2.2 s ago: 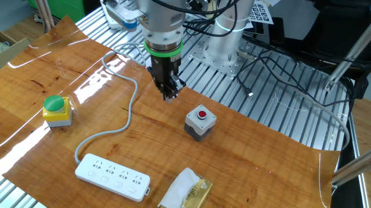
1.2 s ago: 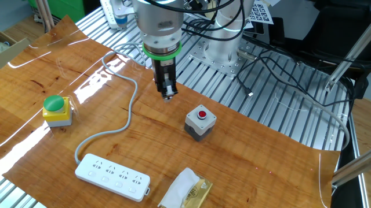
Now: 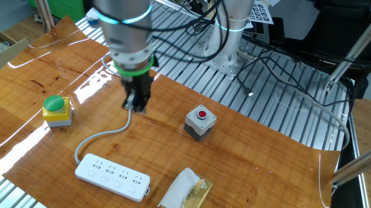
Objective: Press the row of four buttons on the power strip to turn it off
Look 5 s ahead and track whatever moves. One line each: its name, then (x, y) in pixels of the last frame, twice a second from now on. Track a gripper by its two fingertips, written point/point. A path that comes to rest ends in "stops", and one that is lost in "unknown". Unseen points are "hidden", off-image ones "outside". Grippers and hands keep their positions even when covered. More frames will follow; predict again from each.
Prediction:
black robot gripper: (140, 113)/(141, 112) (127, 124)/(129, 122) (118, 128)/(121, 127) (109, 133)/(111, 132) (107, 135)/(109, 133) (106, 137)/(108, 135) (107, 135)/(110, 133) (107, 137)/(109, 136) stops

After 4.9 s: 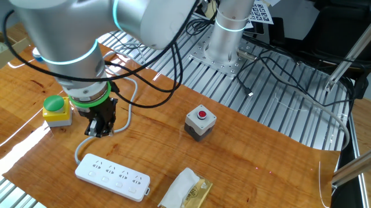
black robot gripper: (109, 137)/(111, 135) (104, 144)/(107, 142) (101, 151)/(105, 149) (98, 156)/(102, 153) (93, 162)/(97, 159) (93, 164)/(97, 161) (93, 166)/(97, 163) (92, 168)/(96, 166) (92, 171)/(96, 168) (91, 174)/(97, 167) (87, 179)/(103, 157)

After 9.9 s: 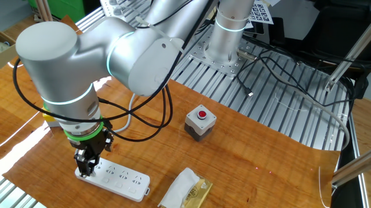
black robot gripper: (92, 176)/(108, 154) (92, 176)/(108, 154) (93, 174)/(109, 152) (100, 176)/(115, 154) (104, 177)/(119, 155) (105, 179)/(120, 156) (105, 179)/(120, 157) (105, 180)/(120, 157) (105, 180)/(120, 157) (104, 181)/(119, 159) (109, 183)/(124, 160)

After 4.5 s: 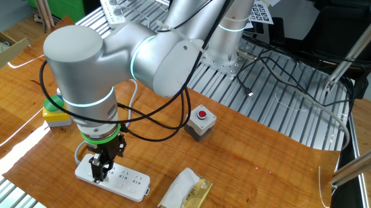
black robot gripper: (104, 181)/(119, 159) (109, 183)/(124, 160) (114, 185)/(129, 162) (117, 186)/(132, 162) (119, 186)/(133, 163) (119, 187)/(133, 164) (119, 186)/(133, 163) (119, 185)/(133, 162) (119, 185)/(133, 162) (120, 185)/(134, 162) (127, 187)/(141, 163)

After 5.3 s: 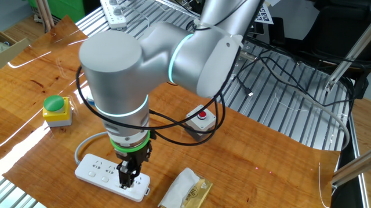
black robot gripper: (130, 187)/(144, 164) (132, 188)/(145, 165) (133, 190)/(146, 166) (133, 190)/(146, 167) (133, 192)/(146, 168) (133, 193)/(146, 170) (134, 191)/(144, 168) (135, 188)/(141, 166) (136, 174)/(137, 159) (130, 153)/(127, 147) (122, 142)/(119, 140)

